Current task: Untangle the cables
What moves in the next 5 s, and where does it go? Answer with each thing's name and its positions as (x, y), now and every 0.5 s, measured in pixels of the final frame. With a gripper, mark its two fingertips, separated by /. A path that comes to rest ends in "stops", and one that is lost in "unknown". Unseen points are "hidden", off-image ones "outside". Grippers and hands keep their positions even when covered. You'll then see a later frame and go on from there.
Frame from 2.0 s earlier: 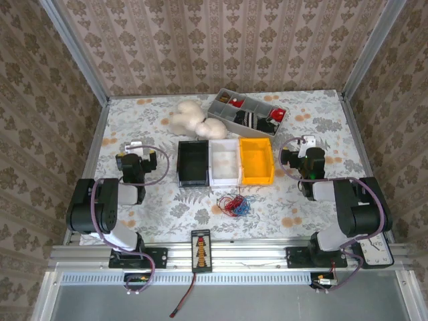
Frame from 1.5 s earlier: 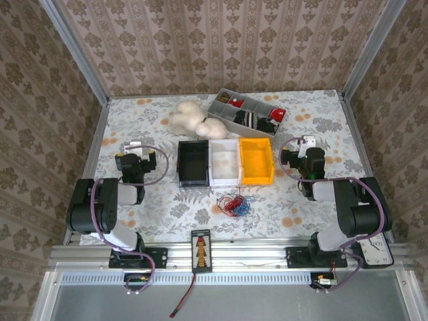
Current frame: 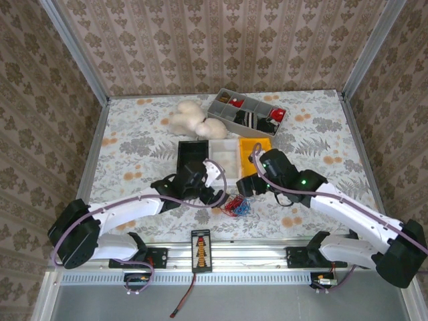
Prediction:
blue cable: (241, 207) (242, 207) (243, 207) (272, 183) (282, 171) (276, 154) (259, 145) (255, 158) (254, 160) (253, 163) (252, 164)
blue cable: (243, 208) (244, 208) (245, 208) (270, 189) (283, 183) stops
red cable: (233, 204) (234, 203) (235, 202) (229, 195) (229, 195) (228, 197) stops
red cable: (233, 204) (234, 203) (235, 202) (228, 195) (228, 195) (227, 197) stops
red cable: (233, 204) (234, 203) (235, 202) (228, 195) (228, 195) (227, 197) stops
red cable: (232, 205) (233, 204) (234, 203) (226, 195) (226, 196) (225, 197) stops
black cable: (229, 201) (231, 201) (232, 200) (225, 195) stops
robot's left gripper: (209, 177)/(225, 193) (220, 187)/(232, 203) (228, 193)/(231, 197) (219, 191)/(219, 192) (207, 186)/(209, 188) (212, 174)/(228, 187) (210, 158)/(230, 168) (182, 159)/(204, 159) (169, 164)/(190, 160) stops
robot's right gripper: (240, 184)/(257, 176) (244, 202)/(254, 198) (247, 196)/(247, 196) (277, 163)/(277, 163) (301, 154)/(301, 154) (283, 138)/(283, 138) (267, 126)/(267, 126) (257, 137)/(261, 138) (278, 143)/(293, 150) (281, 175)/(295, 183) (284, 181)/(286, 182)

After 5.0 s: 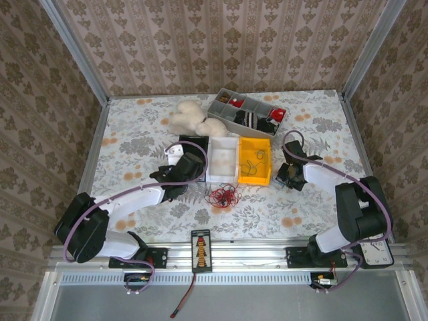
blue cable: (280, 183) (284, 164) (258, 156) hidden hidden hidden (255, 155) (255, 155) (255, 155) hidden hidden
red cable: (225, 196) (225, 196) (225, 196) (227, 196) (227, 196) (224, 193) (223, 193) (231, 190) (265, 186) (271, 183) (246, 169)
red cable: (223, 196) (223, 196) (223, 196) (225, 196) (225, 196) (221, 193) (219, 193) (216, 190) stops
red cable: (224, 197) (224, 197) (224, 197) (226, 198) (225, 198) (222, 194) (220, 193) (219, 191) stops
red cable: (221, 197) (221, 197) (221, 197) (223, 198) (222, 198) (218, 195) (216, 194) (212, 192) (209, 191) stops
black cable: (223, 196) (223, 196) (223, 196) (224, 197) (223, 197) (220, 194) (217, 194) (213, 192) stops
robot's left gripper: (169, 167)/(189, 163) (183, 168)/(201, 170) (203, 176)/(219, 186) (210, 185)/(220, 192) (215, 191)/(217, 192) (211, 190)/(211, 190) (211, 190)/(211, 190) (201, 187)/(201, 187) (194, 186)/(194, 186) (189, 186)/(189, 186) (192, 188)/(192, 188)
robot's right gripper: (284, 181)/(285, 182) (290, 156)/(290, 157) (261, 143)/(274, 147) (237, 177)/(248, 177) (237, 194)/(239, 194) (243, 189)/(249, 188) (230, 198)/(238, 196) (246, 192)/(246, 192) (292, 188)/(292, 188) (310, 184)/(310, 184) (275, 134)/(275, 134)

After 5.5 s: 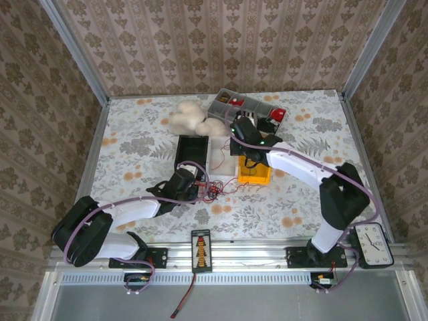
red cable: (222, 190) (222, 190) (219, 191) (216, 192) (221, 191) (222, 190) (226, 190) (241, 191) (261, 192) (281, 193) (290, 189)
black cable: (213, 191) (213, 191) (213, 192) (212, 193) (213, 192) (213, 191) (216, 193) (225, 193) (235, 193) (246, 193) (257, 193)
robot's left gripper: (192, 188)/(192, 188) (192, 188)/(192, 188) (192, 188)/(192, 188) (194, 190)/(194, 190) (196, 190)/(196, 190) (197, 190)/(197, 190) (198, 190)/(198, 190) (197, 189)/(197, 189) (197, 188)/(198, 188) (194, 187)/(195, 187) (168, 190)/(168, 190)
robot's right gripper: (238, 143)/(239, 143) (226, 155)/(238, 154) (231, 184)/(244, 181) (226, 185)/(235, 182) (225, 184)/(232, 183) (222, 182)/(229, 181) (227, 179)/(228, 179) (261, 174)/(262, 174) (292, 179)/(292, 179) (321, 186)/(321, 186) (337, 191)/(337, 191)

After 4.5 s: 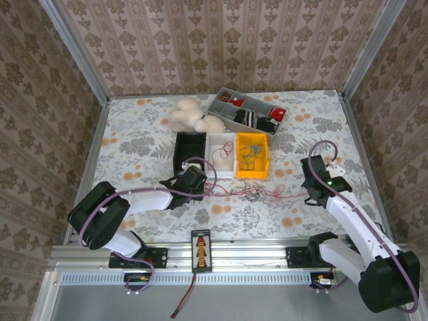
red cable: (219, 190) (214, 187) (210, 184) (209, 184) (208, 185) (212, 185) (215, 185) (219, 183) (221, 179) (229, 177) (246, 175)
red cable: (281, 193) (290, 189) (296, 186) (293, 186) (296, 187) (296, 187) (296, 187) (298, 187) stops
red cable: (211, 191) (205, 191) (200, 192) (197, 192) (199, 192) (203, 192) (206, 191) (209, 190) (210, 188) (210, 183) (210, 182)
black cable: (246, 193) (257, 193) (266, 193) stops
robot's left gripper: (195, 187)/(195, 187) (168, 190)/(168, 190) (178, 188)/(179, 188) (172, 182)/(187, 182) (175, 185)/(188, 186) (181, 186)/(193, 189) (201, 191)/(209, 197) (204, 189)/(212, 194) (212, 195)/(215, 198) (201, 193)/(204, 195) (196, 191)/(200, 193)
robot's right gripper: (320, 186)/(320, 186) (337, 191)/(337, 192) (317, 182)/(322, 185) (278, 167)/(291, 170) (213, 183)/(223, 179) (211, 187)/(213, 187) (215, 179)/(215, 179) (221, 169)/(221, 169) (223, 165)/(223, 165) (248, 154)/(249, 154) (291, 151)/(292, 152)

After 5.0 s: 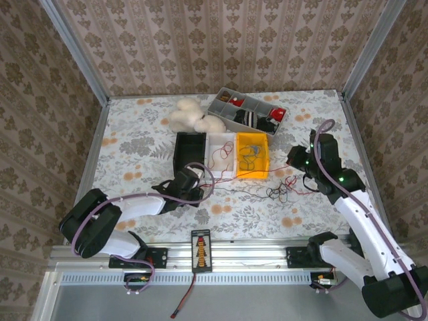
red cable: (246, 175) (306, 177) (300, 159) (254, 142) (230, 138) (228, 150) (227, 154) (223, 151) (220, 152) (219, 155) (219, 158)
robot's right gripper: (292, 152)/(293, 152) (325, 158)/(325, 158) (309, 127)/(310, 127) (254, 113)/(254, 113) (229, 118)/(229, 118) (230, 132)/(230, 132) (221, 131)/(221, 131) (204, 129)/(204, 129) (198, 134)/(199, 134) (196, 133)/(197, 133) (222, 143)/(222, 143)

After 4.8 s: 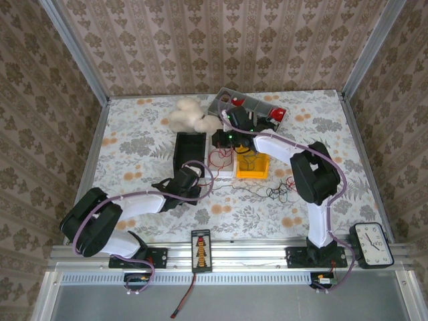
red cable: (298, 186) hidden hidden (298, 186) (298, 186) hidden hidden hidden hidden hidden (309, 185)
red cable: (209, 179) (209, 179) (209, 179) (210, 179) (204, 183) (196, 189) (194, 191) (197, 189) (195, 182) (206, 168) (216, 154)
robot's left gripper: (194, 191)/(194, 191) (194, 190)/(194, 190) (194, 190)/(194, 190) (195, 190)/(195, 190) (194, 184)/(201, 186) (167, 172)/(182, 172) (168, 188)/(180, 188) (175, 190)/(179, 190) (167, 185)/(167, 185) (156, 163)/(156, 163) (189, 145)/(189, 145)
robot's right gripper: (213, 141)/(213, 141) (221, 146)/(221, 146) (220, 156)/(221, 156) (214, 143)/(223, 140) (220, 151)/(232, 147) (204, 180)/(214, 174) (203, 190)/(213, 184) (210, 191)/(220, 186) (226, 191)/(227, 191) (236, 196)/(236, 196) (247, 189)/(248, 189)

